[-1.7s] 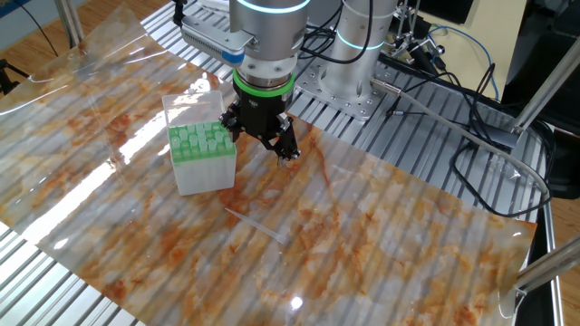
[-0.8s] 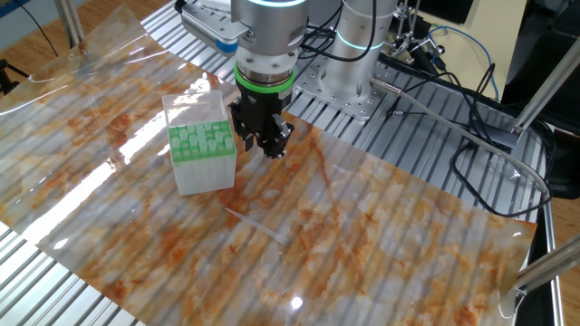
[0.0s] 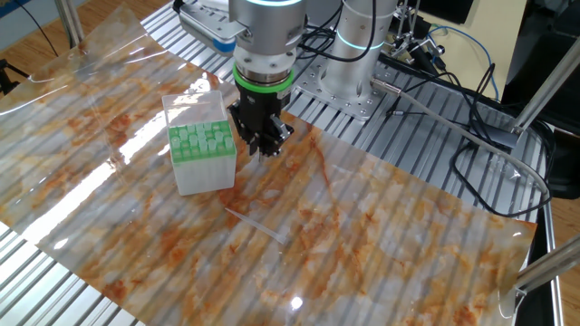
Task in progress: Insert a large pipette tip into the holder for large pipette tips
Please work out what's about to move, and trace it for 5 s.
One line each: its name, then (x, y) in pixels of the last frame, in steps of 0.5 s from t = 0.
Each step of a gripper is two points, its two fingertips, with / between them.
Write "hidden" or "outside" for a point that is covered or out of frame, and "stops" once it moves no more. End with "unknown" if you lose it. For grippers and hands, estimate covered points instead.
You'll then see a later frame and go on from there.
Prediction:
gripper: (262, 160)/(254, 154) (262, 160)/(254, 154) (262, 158)/(258, 156) (261, 157)/(261, 157) (263, 163)/(263, 163) (273, 175)/(273, 175) (276, 184)/(276, 184) (280, 190)/(280, 190) (282, 203)/(282, 203) (281, 211)/(281, 211) (278, 219)/(278, 219)

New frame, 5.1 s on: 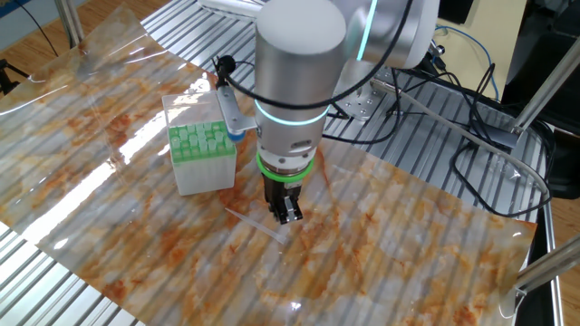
gripper: (279, 219)/(279, 219) (276, 224)/(276, 224) (276, 225)/(276, 225) (276, 224)/(276, 224) (276, 224)/(276, 224) (276, 226)/(276, 226) (277, 223)/(277, 223) (277, 228)/(277, 228) (278, 235)/(278, 227) stops

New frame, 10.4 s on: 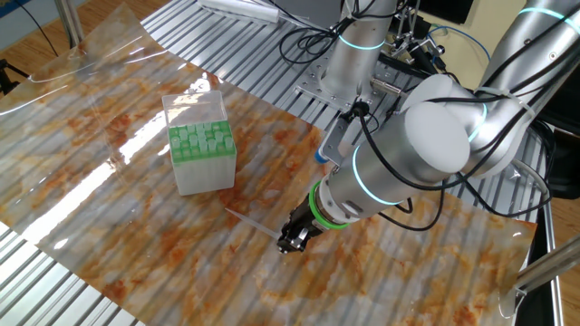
clear large pipette tip: (257, 225) (257, 225) (257, 225) (257, 225) (257, 225) (257, 225) (258, 223) (260, 220) (262, 216) stops
gripper: (278, 244)/(286, 229) (278, 244)/(285, 229) (278, 244)/(285, 230) (278, 243)/(284, 231) (280, 238)/(282, 234) (282, 237)/(284, 233) (282, 232)/(283, 228) (285, 225)/(286, 220) (290, 218)/(291, 214) (290, 212)/(290, 207) (289, 206)/(288, 201)

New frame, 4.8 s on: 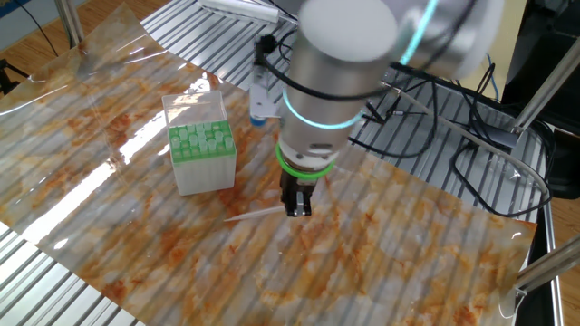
clear large pipette tip: (261, 213) (260, 211) (260, 209) (258, 207) (256, 203) (252, 199) (245, 198) (240, 195) (236, 194) stops
gripper: (289, 209)/(289, 204) (288, 206)/(288, 201) (289, 201)/(288, 196) (289, 197)/(287, 192) (286, 193)/(285, 189) (281, 186)/(279, 181) (276, 183)/(274, 178) (270, 180)/(269, 175) (263, 177)/(261, 173) stops

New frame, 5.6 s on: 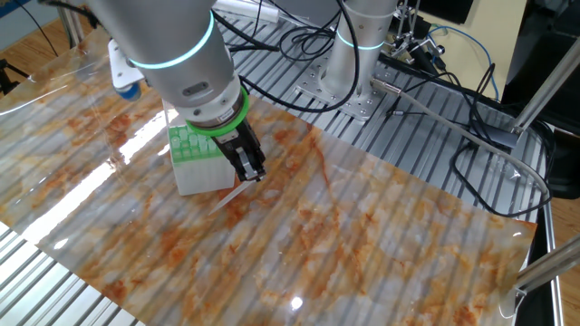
clear large pipette tip: (234, 194) (235, 193) (236, 192) (236, 192) (236, 193) (237, 186) (238, 173) (238, 161) (234, 151) (228, 141) (225, 135)
gripper: (260, 177)/(259, 172) (259, 178)/(258, 173) (261, 177)/(259, 172) (261, 177)/(259, 173) (261, 177)/(259, 172) (258, 173)/(257, 168) (258, 158)/(257, 153) (257, 146)/(255, 141) (253, 132)/(251, 128) (250, 123)/(248, 119) (241, 114)/(240, 109)

